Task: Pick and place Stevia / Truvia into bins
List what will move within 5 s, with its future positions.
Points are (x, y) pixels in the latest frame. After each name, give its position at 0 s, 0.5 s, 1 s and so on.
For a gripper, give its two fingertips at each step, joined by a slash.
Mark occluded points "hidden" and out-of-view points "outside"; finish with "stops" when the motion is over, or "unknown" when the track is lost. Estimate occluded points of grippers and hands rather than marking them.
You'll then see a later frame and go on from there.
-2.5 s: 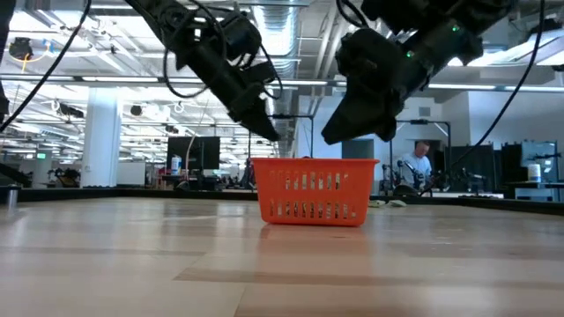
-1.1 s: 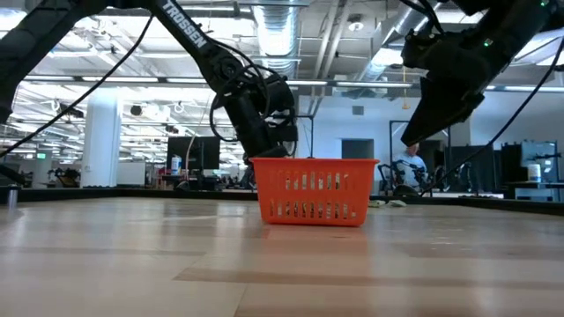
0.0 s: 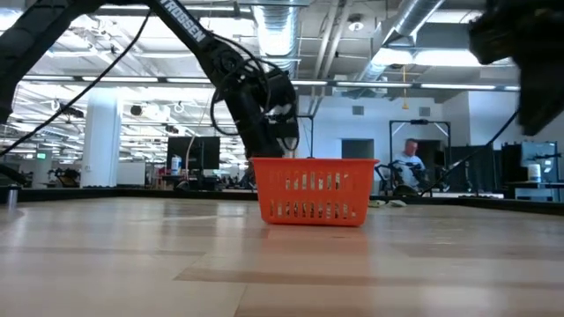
orange plastic basket: (315, 191) (315, 191) (315, 191) (315, 191) (315, 191) (315, 191) (315, 191) (315, 191) (307, 186) (277, 176) (266, 189)
white and green sweetener packet: hidden hidden (292, 115) (310, 138) (319, 148) hidden hidden hidden hidden hidden hidden
robot's left gripper: (278, 190)/(278, 190) (285, 114)/(285, 114) (272, 107)/(272, 107) (296, 137)/(296, 137) (308, 145)/(307, 145) (306, 154)/(295, 157) (293, 161)/(280, 165) (292, 162)/(279, 165) (283, 167)/(269, 170) (267, 172)/(254, 177) (257, 144)/(246, 146)
robot's right gripper: (525, 126)/(530, 134) outside outside outside outside outside outside outside outside outside (544, 172)/(544, 172)

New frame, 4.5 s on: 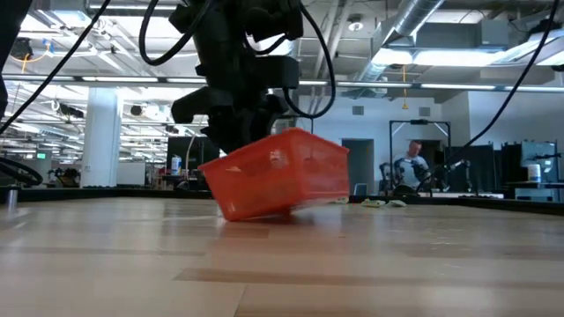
orange plastic basket: (277, 176) (266, 189) stops
white and green sweetener packet: hidden hidden (345, 145) (308, 144) hidden hidden hidden hidden hidden hidden hidden
robot's left gripper: (267, 172)/(254, 177) (257, 144)/(246, 146) (241, 111)/(229, 108) (214, 133)/(202, 130) (226, 135)/(211, 133) (240, 125)/(223, 121) (240, 125)/(222, 122) (240, 125)/(222, 122) (240, 125)/(222, 122) (240, 125)/(222, 122) (235, 128)/(217, 125)
robot's right gripper: outside (544, 172)/(544, 172) (328, 124)/(328, 124) (310, 119)/(310, 121) (553, 140)/(540, 146) outside outside outside outside outside outside

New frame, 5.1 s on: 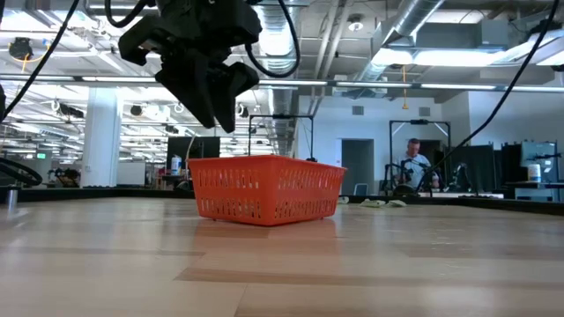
white and green sweetener packet: (373, 203) (373, 203) (373, 203) (373, 203) (373, 203) (373, 203) (370, 203) (364, 203) (349, 187) (329, 159) (308, 131)
robot's left gripper: (230, 130)/(212, 127) (212, 137)/(197, 134) (201, 131)/(188, 127) (200, 131)/(187, 127) (201, 130)/(187, 125) (209, 154)/(196, 152) (233, 148)/(226, 149) (235, 149)/(230, 151) (265, 132)/(266, 132) (281, 161)/(283, 159) (287, 181)/(289, 180)
robot's right gripper: outside (451, 145)/(451, 145) (287, 113)/(287, 113) (279, 127)/(281, 129) (326, 145)/(328, 144) (364, 171)/(370, 172) (373, 203)/(383, 203) (362, 205)/(371, 205) (354, 201)/(354, 201) (330, 154)/(330, 154) (309, 128)/(310, 129)

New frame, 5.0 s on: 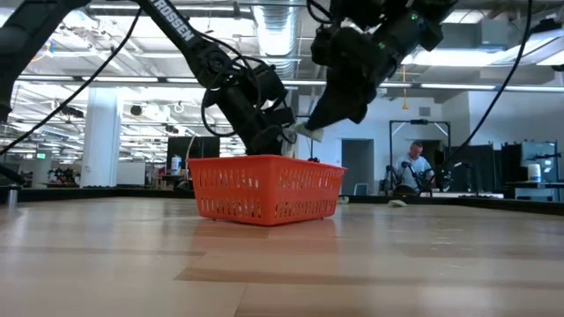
robot's left gripper: (287, 181)/(289, 180) (288, 191)/(289, 192) (293, 187)/(294, 190) (295, 191)/(296, 193) (294, 192)/(294, 194) (293, 192)/(293, 194) (291, 194)/(291, 194) (278, 194)/(276, 194) (290, 186)/(297, 185) (297, 184)/(308, 184) (288, 194)/(300, 194)
robot's right gripper: (309, 128)/(310, 129) (319, 137)/(320, 141) (346, 162)/(348, 163) (350, 159)/(352, 159) (357, 158)/(359, 158) (359, 124)/(362, 125) (362, 115)/(365, 117) (363, 115)/(365, 117) (368, 118)/(371, 120) (378, 124)/(381, 126) (377, 123)/(380, 126)

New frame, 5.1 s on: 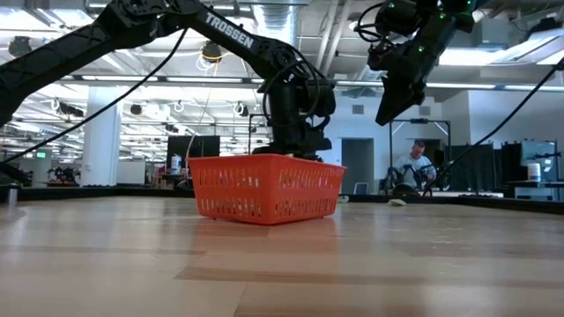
robot's left gripper: (288, 194)/(299, 195) (288, 194)/(297, 195) (291, 195)/(298, 194) (303, 144)/(310, 140) (303, 195)/(312, 193) (296, 194)/(304, 194) (285, 194)/(292, 194) (286, 194)/(282, 195) (299, 194)/(288, 195) (308, 193)/(295, 195) (317, 194)/(305, 197)
robot's right gripper: (377, 123)/(380, 126) (376, 123)/(378, 125) (375, 122)/(377, 124) (385, 127)/(387, 129) (392, 130)/(394, 132) (392, 129)/(393, 131) (391, 129)/(392, 131) (391, 129)/(392, 131) (392, 130)/(393, 131) (394, 131)/(395, 133) (396, 133)/(397, 134)

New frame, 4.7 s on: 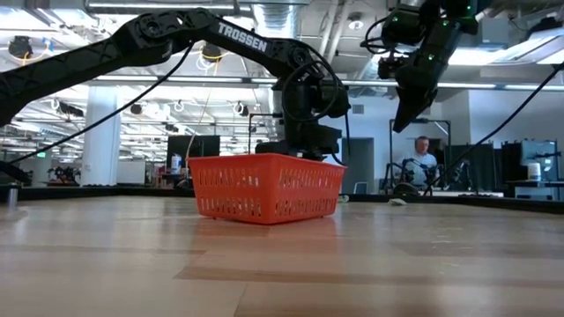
robot's left gripper: (307, 193)/(295, 195) (318, 198)/(306, 200) (321, 201)/(315, 203) (324, 200)/(322, 201) (317, 198)/(309, 203) (300, 197)/(295, 200) (272, 200)/(269, 201) (262, 193)/(261, 194) (254, 198)/(252, 197) (251, 202)/(249, 202) (246, 200)/(246, 200)

